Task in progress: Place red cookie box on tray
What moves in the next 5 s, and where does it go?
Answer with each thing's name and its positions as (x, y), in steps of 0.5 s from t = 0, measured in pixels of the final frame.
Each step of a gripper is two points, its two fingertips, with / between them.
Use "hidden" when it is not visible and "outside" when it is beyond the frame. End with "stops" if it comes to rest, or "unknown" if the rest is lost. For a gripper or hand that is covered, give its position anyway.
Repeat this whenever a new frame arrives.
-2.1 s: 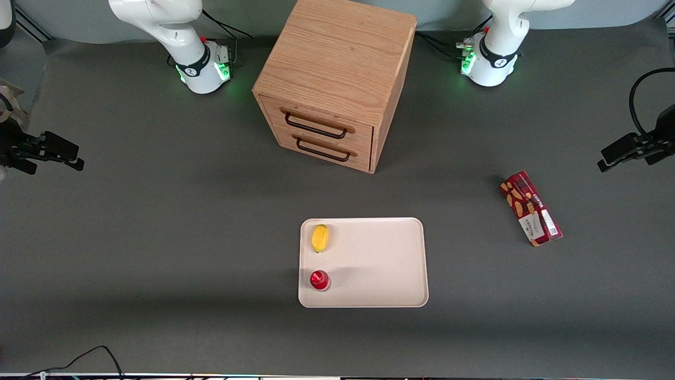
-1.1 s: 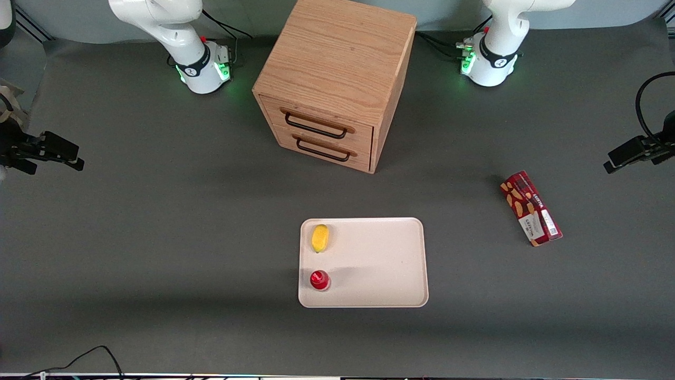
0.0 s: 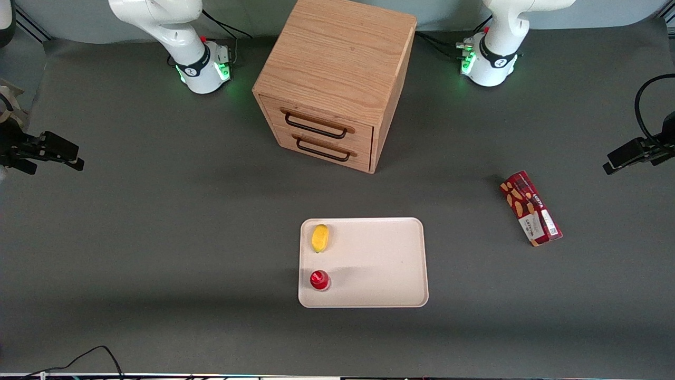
red cookie box: (530, 209) (530, 209) (530, 209) (530, 209) (530, 209) (530, 209) (530, 209) (536, 207) (554, 203) (578, 195) (580, 187)
gripper: (607, 170)/(649, 162) (604, 173)/(645, 163) (591, 188)/(629, 178) (560, 210)/(592, 200) (538, 217)/(566, 208) (532, 216)/(558, 206) (532, 215)/(550, 208) (539, 213)/(542, 211) (560, 207)/(563, 206) (592, 196)/(597, 194) (586, 192)/(590, 190)

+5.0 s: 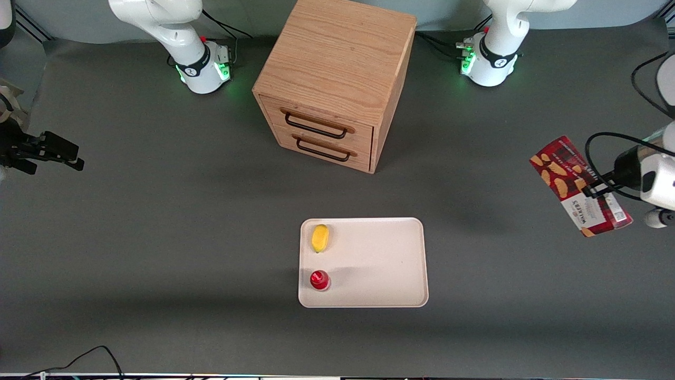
red cookie box: (580, 187) (509, 199) (467, 213) (440, 224) (418, 234) (399, 244) (401, 249) stops
gripper: (584, 193)/(588, 191) (515, 204)/(519, 201) (471, 218)/(474, 215) (445, 230)/(447, 227) (424, 244)/(427, 241) (406, 247)/(408, 245) (408, 255)/(410, 252) (406, 254)/(409, 252) (401, 253)/(403, 250) (394, 260)/(409, 247) (401, 266)/(421, 249)

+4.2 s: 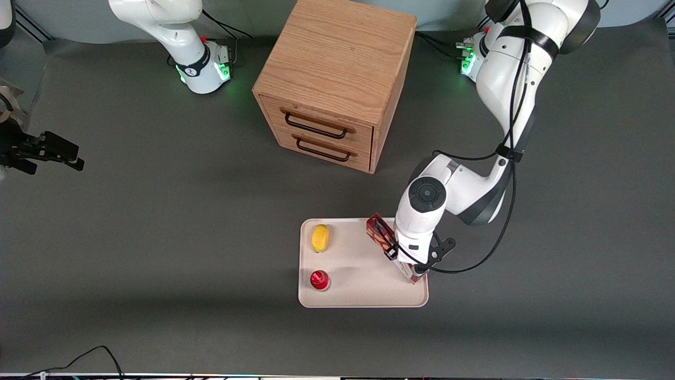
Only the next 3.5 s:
gripper: (400, 254)/(404, 250) (395, 262)/(410, 249) (416, 264)/(437, 245) (485, 222)/(515, 200) (563, 165)/(604, 145) (623, 131)/(673, 114) (652, 122)/outside (642, 138)/outside

